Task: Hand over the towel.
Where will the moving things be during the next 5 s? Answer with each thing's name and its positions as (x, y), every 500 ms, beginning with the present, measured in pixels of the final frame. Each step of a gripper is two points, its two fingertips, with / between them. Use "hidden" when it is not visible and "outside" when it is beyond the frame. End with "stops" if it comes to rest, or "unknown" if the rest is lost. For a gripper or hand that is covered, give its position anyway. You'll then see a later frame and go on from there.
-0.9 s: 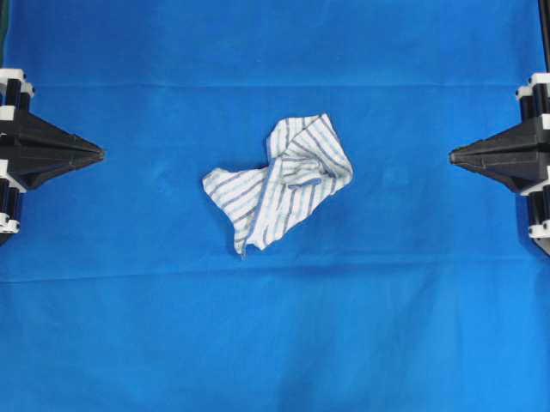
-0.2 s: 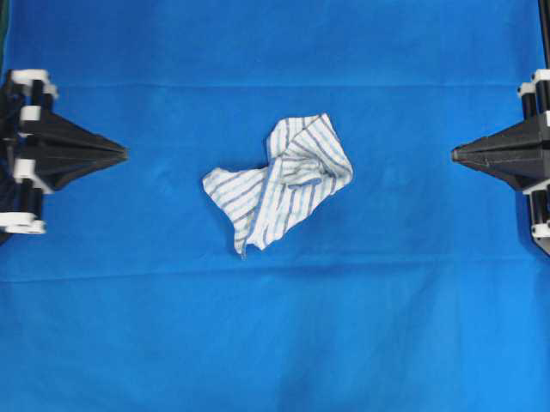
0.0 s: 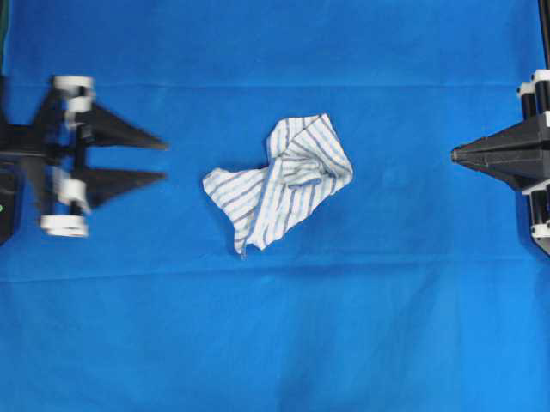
blue-striped white towel: (281, 183) (281, 183) (283, 183) (279, 190) (274, 197) (270, 203) (266, 204) (252, 206) (247, 204) (252, 203) (276, 204)
left gripper: (168, 146)/(166, 177) (249, 179)/(251, 225) (260, 182)/(260, 225) (250, 183)/(253, 219) (239, 183)/(245, 213) (230, 184)/(239, 209) (230, 184)/(239, 209) (230, 184)/(239, 209) (230, 185)/(239, 213) (234, 179)/(233, 227) (210, 168)/(203, 232)
right gripper: (451, 152)/(451, 158) (447, 154)/(447, 160) (437, 158)/(437, 164) (435, 159)/(435, 165) (434, 159)/(434, 165) (419, 161)/(420, 176) (340, 172)/(344, 229) (267, 181)/(262, 239) (261, 178)/(264, 202) (272, 175)/(276, 195) (302, 173)/(306, 189)

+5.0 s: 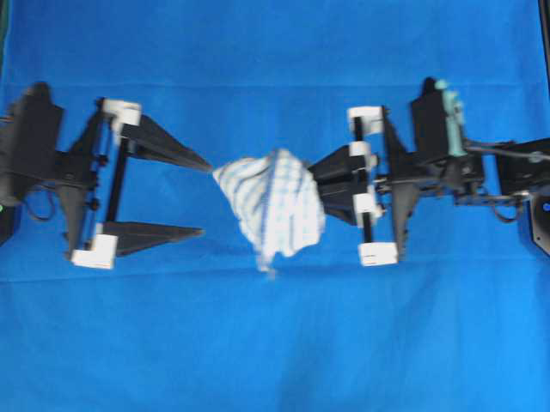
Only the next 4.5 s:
blue-striped white towel: (275, 204) (313, 195) (289, 194) (266, 193) (266, 193) (261, 197) stops
left gripper: (211, 168)/(204, 232) (176, 160)/(167, 224) (177, 160)/(167, 224) (177, 160)/(168, 224) (178, 160)/(168, 224) (176, 160)/(168, 224) (175, 159)/(166, 224) (153, 157)/(142, 223) (72, 155)/(62, 217) (59, 154)/(50, 213)
right gripper: (301, 173)/(305, 190) (339, 166)/(344, 183) (304, 171)/(307, 187) (273, 175)/(273, 191) (277, 166)/(275, 192) (303, 129)/(297, 171) (363, 106)/(359, 154) (387, 108)/(385, 155) (468, 124)/(467, 167) (474, 134)/(472, 173)

